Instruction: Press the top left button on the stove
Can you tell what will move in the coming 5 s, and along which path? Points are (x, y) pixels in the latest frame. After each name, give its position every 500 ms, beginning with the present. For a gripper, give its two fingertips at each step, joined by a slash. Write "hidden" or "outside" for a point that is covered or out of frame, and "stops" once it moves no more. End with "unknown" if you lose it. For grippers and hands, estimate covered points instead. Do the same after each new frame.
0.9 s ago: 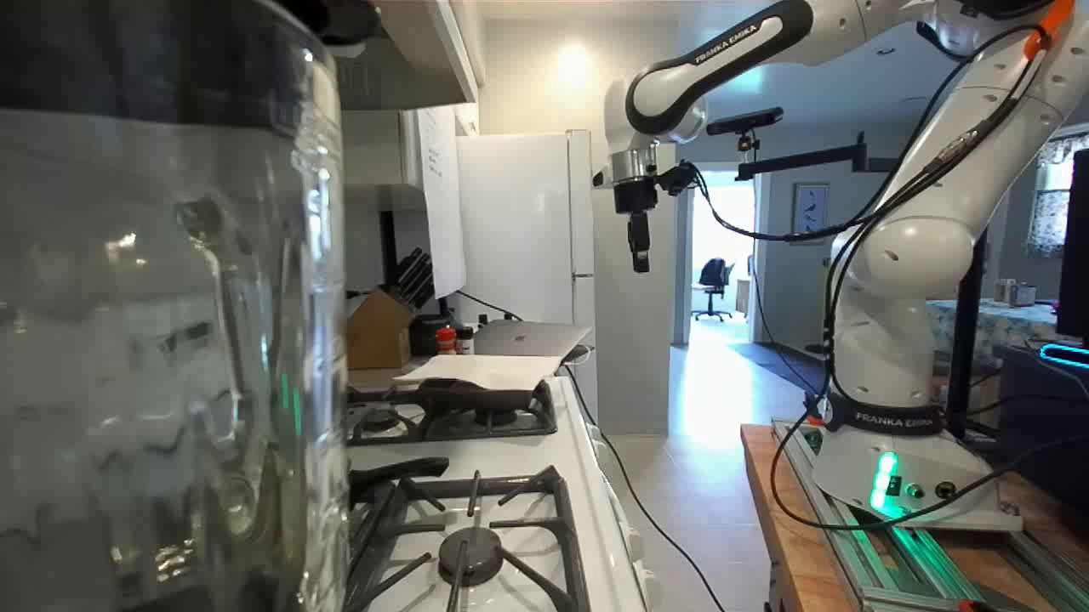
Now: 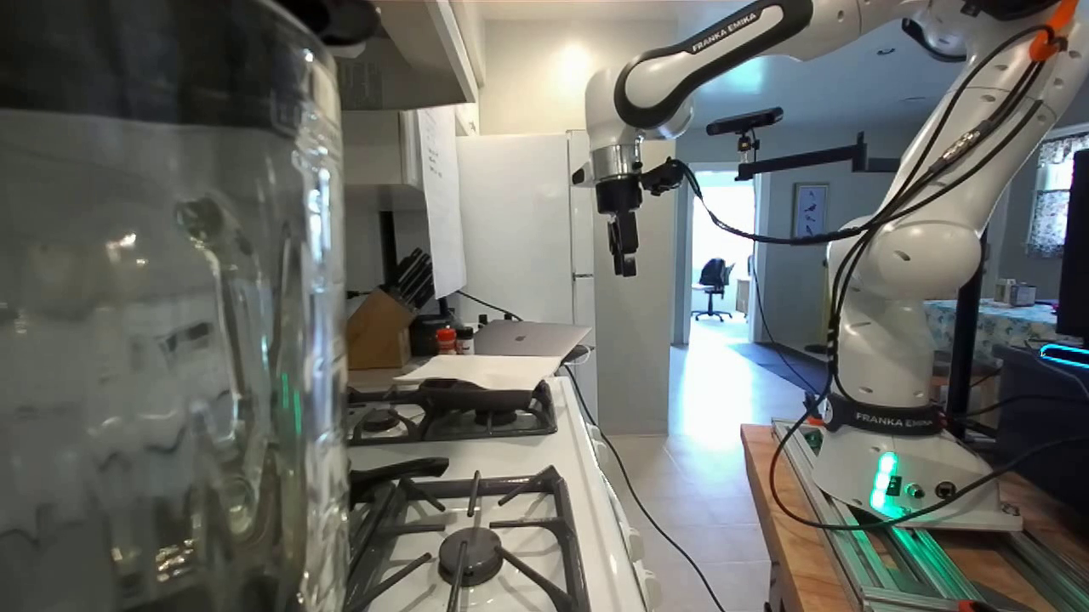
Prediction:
gripper: (621, 273)/(628, 276) (582, 299)/(589, 302) (525, 314)/(527, 314) (454, 325)/(454, 325) (369, 332)/(369, 332) (300, 341)/(300, 341) (279, 347)/(278, 347) (274, 358)/(274, 358) (235, 370)/(235, 370) (199, 370)/(198, 370) (174, 369)/(174, 369)

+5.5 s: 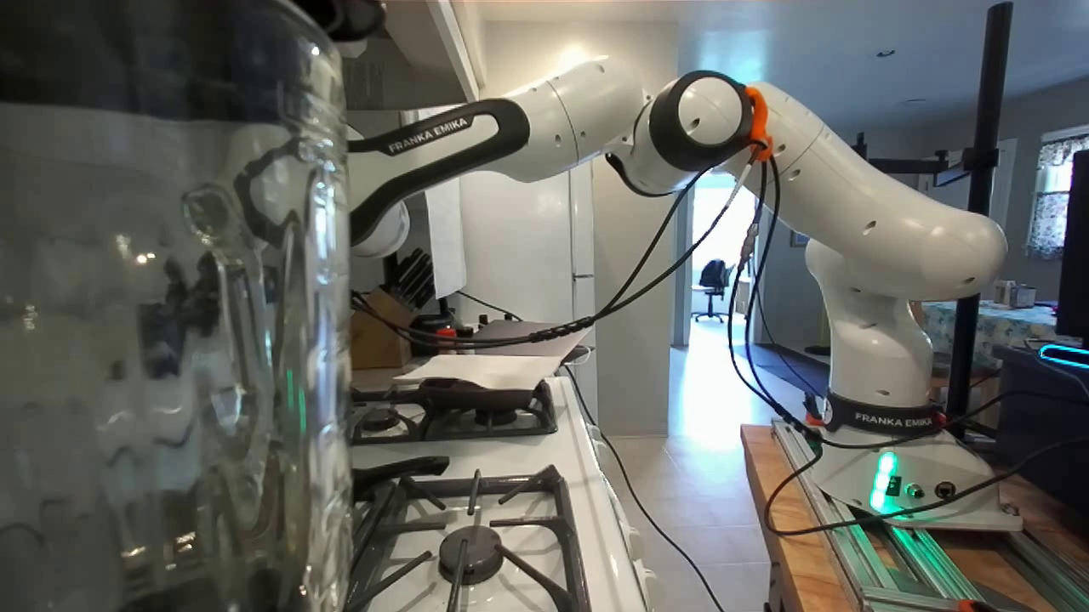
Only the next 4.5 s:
gripper: (164, 375)/(164, 375) (156, 378)/(155, 378) (156, 379)/(156, 379) (166, 392)/(165, 392) (202, 374)/(188, 380) (236, 342)/(200, 352) (279, 344)/(242, 353) (354, 324)/(328, 333) (457, 312)/(444, 320) unknown

